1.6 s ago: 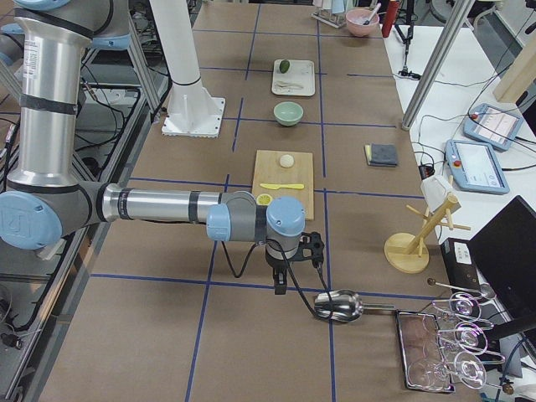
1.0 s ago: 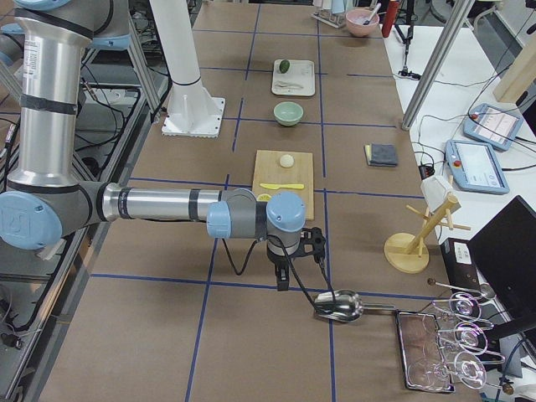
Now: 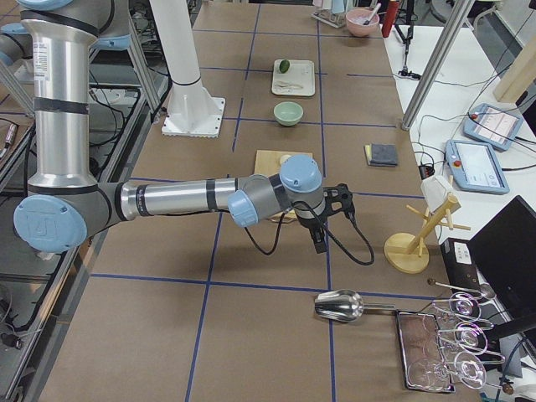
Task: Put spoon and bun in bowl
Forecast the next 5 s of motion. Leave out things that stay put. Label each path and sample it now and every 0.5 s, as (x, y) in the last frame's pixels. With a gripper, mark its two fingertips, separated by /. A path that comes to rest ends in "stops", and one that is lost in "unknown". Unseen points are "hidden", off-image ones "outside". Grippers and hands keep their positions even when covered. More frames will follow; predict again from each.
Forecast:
white spoon: (289, 85) (289, 85) (289, 85) (289, 85) (289, 85) (289, 85) (290, 85) (293, 90) (295, 98) (296, 104) (296, 108)
robot's left gripper: outside (329, 13)/(320, 20) (314, 48)/(307, 55) (300, 71)/(296, 79) (297, 80)/(295, 88) (297, 83)/(296, 87) (297, 84)/(297, 86) (301, 86)/(301, 88) (305, 95)/(306, 97) (301, 103)/(302, 105) (298, 105)/(299, 107)

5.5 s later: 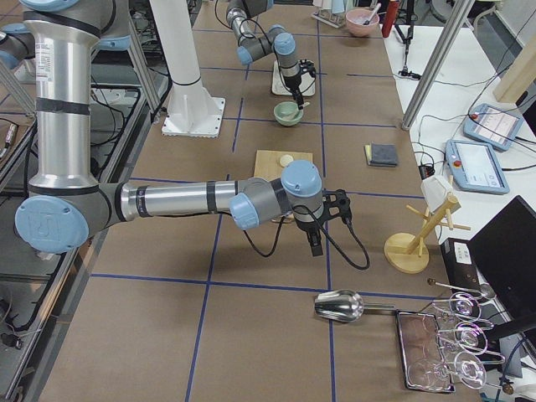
round white bun: (286, 161) (286, 161) (286, 161) (286, 161) (286, 161) (286, 161) (286, 161) (286, 161) (286, 160) (286, 160) (286, 135)
robot's left gripper: (296, 99)/(300, 108) (300, 78)/(297, 89) (319, 40)/(313, 51) (331, 7)/(323, 16) outside outside stops
robot's right gripper: (311, 223)/(317, 250) (312, 211)/(320, 237) (312, 168)/(321, 191) (305, 137)/(310, 157) (295, 122)/(298, 138) (285, 126)/(289, 141) (287, 141)/(290, 154) (287, 153)/(290, 165) (286, 155)/(289, 165) (288, 158)/(288, 160) (288, 134)/(288, 136)

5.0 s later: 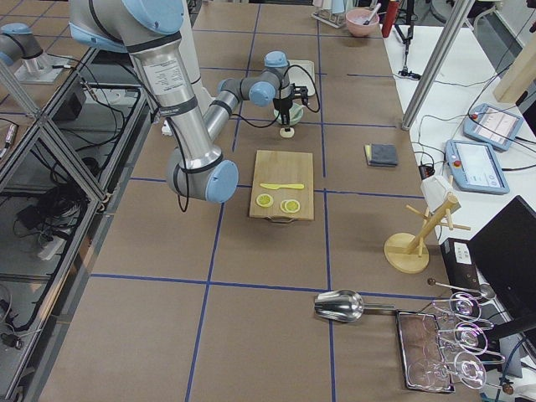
round white bun: (286, 132) (285, 109) (284, 113) stops
robot's right gripper: (288, 131)/(288, 133) (286, 106)/(286, 107) (285, 107)/(284, 109) (294, 100)/(293, 111) (308, 114)/(311, 128) (319, 158)/(328, 176) (297, 223)/(298, 247) (275, 249)/(274, 276) (267, 251)/(270, 279) stops

